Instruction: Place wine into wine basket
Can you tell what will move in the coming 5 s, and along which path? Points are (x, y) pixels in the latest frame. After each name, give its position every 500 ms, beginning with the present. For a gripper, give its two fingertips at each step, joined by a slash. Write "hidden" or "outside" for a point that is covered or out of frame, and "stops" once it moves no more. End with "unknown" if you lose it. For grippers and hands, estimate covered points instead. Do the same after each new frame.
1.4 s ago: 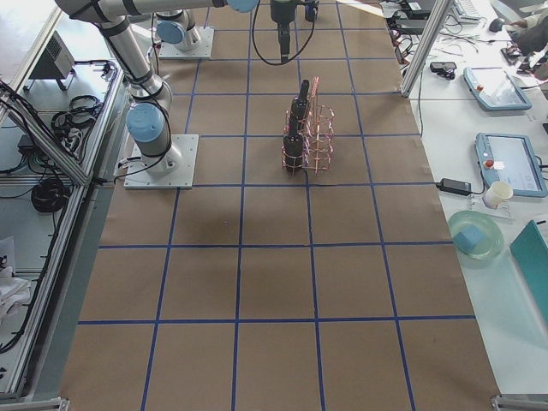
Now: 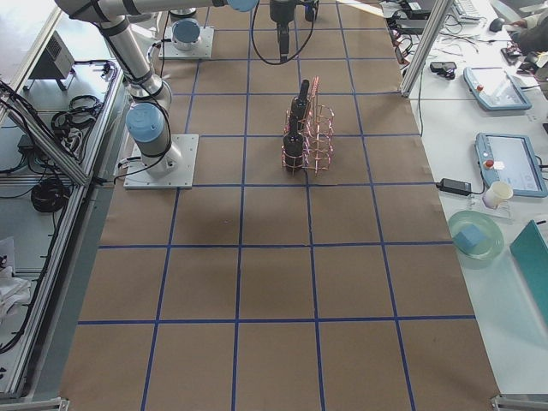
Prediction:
robot's left gripper: outside outside outside outside outside outside outside (266, 15)/(268, 20) (254, 28)/(255, 32) (256, 30)/(256, 34) (260, 29)/(260, 33)

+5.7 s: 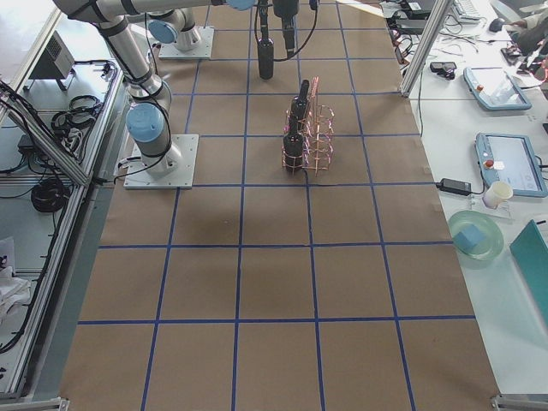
robot's left gripper: (262, 28)/(263, 32) (263, 29)/(263, 33) (268, 17)/(270, 27) outside outside outside outside stops
robot's right gripper: (289, 41)/(290, 58) (289, 40)/(290, 58) (289, 40)/(289, 58) (285, 33)/(283, 50) (280, 23)/(276, 38) (278, 18)/(275, 33) (274, 22)/(270, 35) (269, 23)/(265, 36) (266, 27)/(263, 39) (265, 32)/(263, 39) (266, 30)/(265, 35)

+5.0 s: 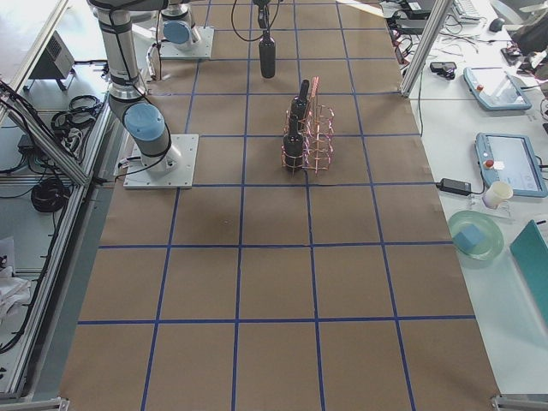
dark wine bottle: (267, 53) (270, 63) (273, 72) (276, 82) (285, 90) (293, 98) (296, 104) (298, 110) (299, 113) (299, 117) (298, 123)
robot's right gripper: (266, 30)/(265, 34) (267, 31)/(266, 35) (270, 39)/(269, 45) (278, 53)/(278, 59) (286, 65)/(285, 70) (295, 71)/(295, 77) (300, 77)/(300, 83) (301, 81)/(301, 87) (301, 85)/(301, 91) (302, 92)/(302, 98) (299, 99)/(299, 105)

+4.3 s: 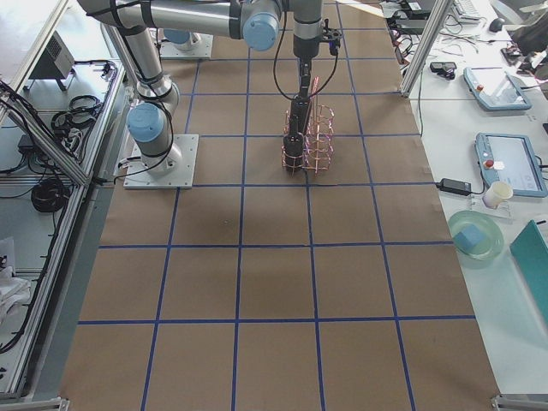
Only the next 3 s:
dark wine bottle: (300, 115) (298, 121) (297, 126) stops
robot's right gripper: (303, 89)/(303, 95) (300, 96)/(300, 102) (297, 103)/(297, 110) (303, 103)/(303, 110) (308, 68)/(308, 86) (295, 37)/(294, 54) (296, 38)/(296, 55)

